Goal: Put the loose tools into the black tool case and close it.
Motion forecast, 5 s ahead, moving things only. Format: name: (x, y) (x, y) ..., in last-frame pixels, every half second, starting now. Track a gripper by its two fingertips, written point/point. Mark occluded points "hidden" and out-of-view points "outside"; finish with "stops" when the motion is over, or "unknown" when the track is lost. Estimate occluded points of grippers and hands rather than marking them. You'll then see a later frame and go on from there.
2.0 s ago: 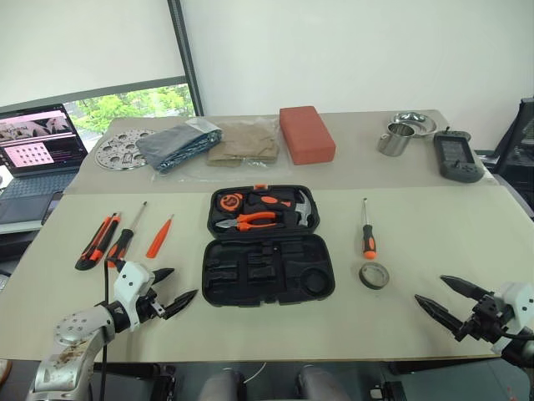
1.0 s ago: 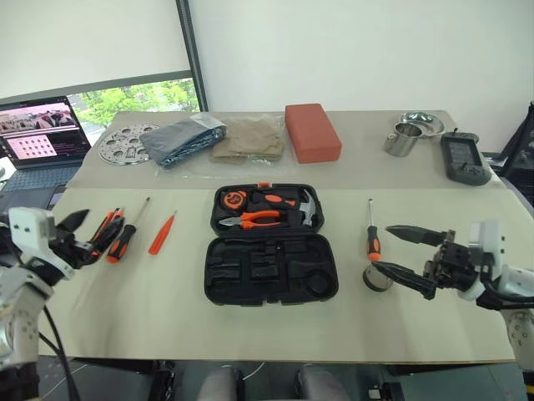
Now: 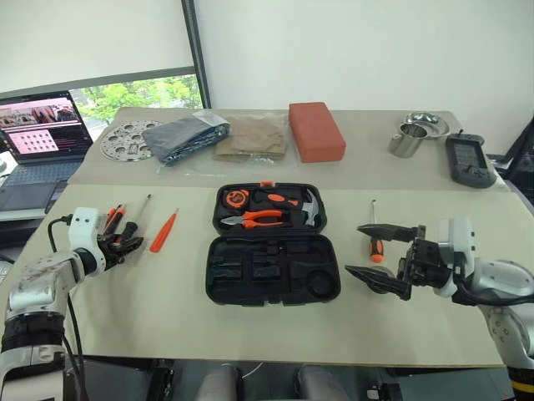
black and orange screwdriver: (128, 232) (136, 205) (194, 184) (259, 230) (265, 242) (252, 242) (249, 242) (250, 238) stops
left gripper: (122, 236)/(143, 239) (132, 212)/(141, 217) (187, 187)/(194, 196) (244, 225)/(247, 234) (244, 240)/(246, 249) (234, 240)/(236, 250) (233, 239)/(234, 254) (253, 223)/(253, 232) (260, 220)/(258, 225) (259, 224)/(257, 232) (256, 228)/(255, 233)
right gripper: (356, 228)/(345, 267) (365, 220)/(351, 258) (396, 228)/(382, 263) (441, 253)/(422, 286) (453, 254)/(429, 288) (454, 250)/(429, 284) (449, 246)/(425, 281) (449, 249)/(426, 283) (449, 250)/(426, 284) (447, 251)/(425, 285) (444, 252)/(422, 285)

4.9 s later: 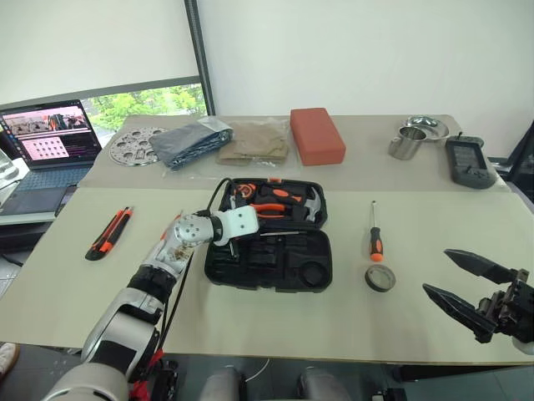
black and orange screwdriver: (375, 236) (375, 236) (379, 237) (378, 237) (376, 236) (372, 234) (375, 234) (380, 233) (365, 204) (301, 231) (280, 241)
orange voltage tester pen: (169, 231) (167, 231) (169, 231) (169, 231) (169, 231) hidden (165, 230) (165, 230) (157, 232) stops
orange and black utility knife: (108, 234) (108, 234) (110, 232) (109, 233) (108, 234) (102, 236) (104, 232) (103, 231) (94, 237) hidden hidden
roll of electrical tape: (380, 278) (380, 278) (383, 280) (383, 279) (380, 278) (377, 275) (380, 277) (380, 277) (374, 275) (375, 275) (370, 273)
black tool case: (270, 236) (270, 236) (273, 236) (272, 236) (270, 236) (266, 234) (268, 234) (268, 234) (263, 233) stops
left gripper: (255, 231)/(255, 236) (261, 216)/(259, 221) (275, 209)/(272, 213) (278, 228)/(276, 232) (278, 232)/(276, 236) (258, 208)/(259, 212) (244, 199)/(243, 232) (238, 202)/(238, 243) (215, 203)/(218, 243) (189, 211)/(195, 250) (186, 218)/(192, 257)
right gripper: (444, 251)/(422, 285) (444, 253)/(423, 286) (443, 253)/(422, 287) (445, 256)/(424, 290) (446, 257)/(425, 291) (426, 237)/(399, 261) (406, 224)/(376, 233) (389, 230)/(372, 232) (366, 199)/(356, 204) (302, 227)/(299, 235) (283, 238)/(281, 246)

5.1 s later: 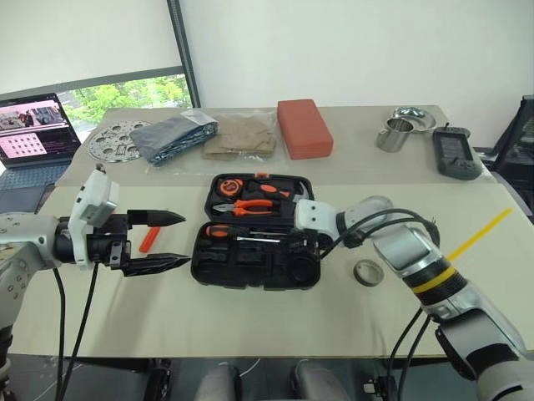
orange voltage tester pen: (152, 233) (151, 233) (151, 234) (151, 233) (150, 234) (152, 233) (155, 232) (154, 232) (152, 235) (155, 231) (191, 203)
left gripper: (186, 220)/(192, 258) (189, 217)/(195, 255) (191, 219)/(197, 257) (187, 223)/(194, 258) (177, 221)/(188, 254) (164, 219)/(181, 242) (155, 220)/(177, 232) (151, 221)/(170, 226) (150, 224)/(160, 226) (157, 218)/(165, 221) (202, 187)/(204, 194)
right gripper: (282, 238)/(280, 246) (283, 224)/(280, 245) (282, 218)/(276, 231) (266, 233)/(267, 239) (265, 236)/(266, 241) (280, 221)/(274, 235) (308, 204)/(296, 231) (327, 192)/(311, 226) (328, 193)/(313, 229) (335, 204)/(325, 242) (371, 216)/(361, 253)

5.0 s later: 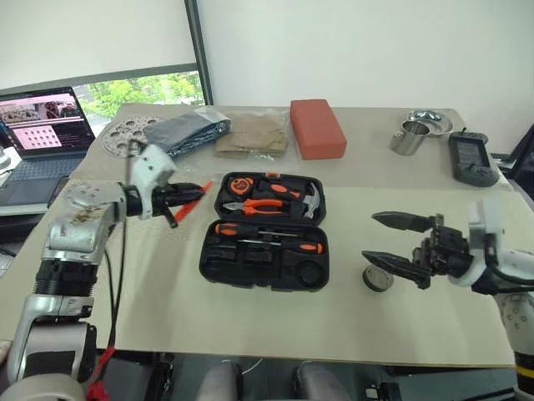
orange voltage tester pen: (191, 203) (215, 225) (239, 246) (240, 246) (243, 248) (243, 249) (246, 248) (240, 249) stops
orange and black utility knife: hidden hidden (100, 231) (101, 231) (103, 231) (105, 232) (112, 230) (105, 233) (99, 236) (101, 233) (103, 231)
left gripper: (202, 187)/(204, 194) (222, 214)/(224, 222) (242, 241)/(244, 250) (243, 241)/(244, 250) (245, 243)/(247, 252) (246, 244)/(248, 253) (249, 236)/(249, 264) (217, 201)/(227, 228) (164, 190)/(185, 211) (137, 207)/(160, 221) (110, 223)/(135, 231)
right gripper: (371, 216)/(361, 253) (383, 222)/(371, 261) (395, 229)/(381, 268) (395, 230)/(381, 270) (395, 232)/(381, 272) (395, 232)/(381, 272) (396, 229)/(382, 268) (390, 225)/(377, 265) (380, 220)/(369, 261) (374, 218)/(365, 260) (368, 217)/(361, 258)

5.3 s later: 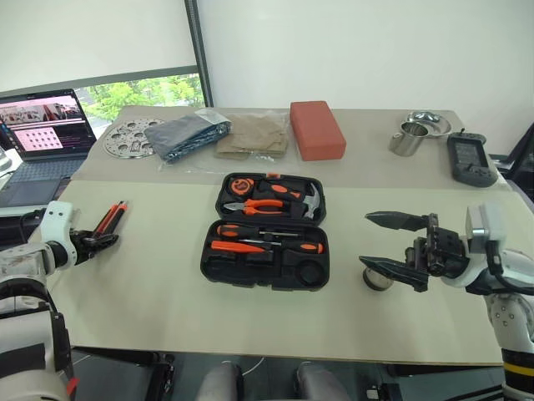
black and orange screwdriver: (254, 232) (255, 232) (255, 231) (253, 231) (252, 231) (248, 232) (244, 232) stops
black and orange screwdriver: (287, 245) (288, 245) (288, 245) (286, 245) (285, 245) (281, 244) (278, 244) stops
orange and black utility knife: (104, 229) (123, 210) (154, 189) (203, 183) (249, 209) (264, 253) (255, 261) (244, 267) stops
roll of electrical tape: (378, 277) (379, 278) (379, 278) (377, 277) (377, 277) (373, 274) (370, 272) stops
black tool case: (267, 232) (268, 232) (268, 232) (266, 232) (265, 232) (261, 232) stops
left gripper: (94, 233)/(119, 237) (116, 213)/(131, 220) (146, 190)/(160, 201) (191, 182)/(199, 198) (231, 204)/(233, 225) (247, 240)/(249, 266) (236, 251)/(238, 272) (226, 255)/(227, 277) (227, 253)/(227, 280) (249, 235)/(249, 256) (259, 258)/(259, 266)
right gripper: (365, 216)/(359, 257) (366, 219)/(360, 261) (369, 222)/(362, 262) (373, 219)/(363, 257) (375, 215)/(362, 251) (384, 221)/(369, 256) (385, 226)/(371, 263) stops

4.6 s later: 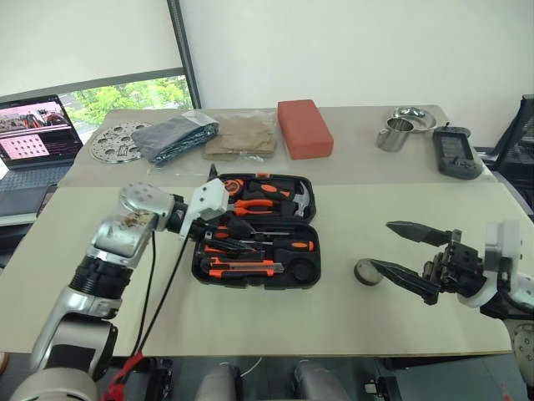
roll of electrical tape: (369, 272) (368, 272) (367, 271) (366, 271) (367, 271) (357, 260) (346, 250) (327, 243) (315, 256) (303, 268) (300, 271)
left gripper: (255, 231)/(255, 250) (260, 265)/(260, 271) (254, 257)/(255, 266) (248, 249)/(250, 262) (239, 232)/(239, 257) (235, 230)/(233, 261) (231, 227)/(227, 266) (221, 226)/(217, 268) (207, 223)/(208, 262) (193, 220)/(199, 257) (177, 200)/(193, 218)
right gripper: (385, 224)/(370, 261) (385, 224)/(370, 261) (380, 231)/(365, 267) (375, 239)/(359, 273) (367, 246)/(353, 281) (356, 246)/(345, 270) (344, 245)/(337, 259) (324, 247)/(320, 254) (314, 248)/(310, 269) (304, 249)/(301, 284) (326, 216)/(312, 239)

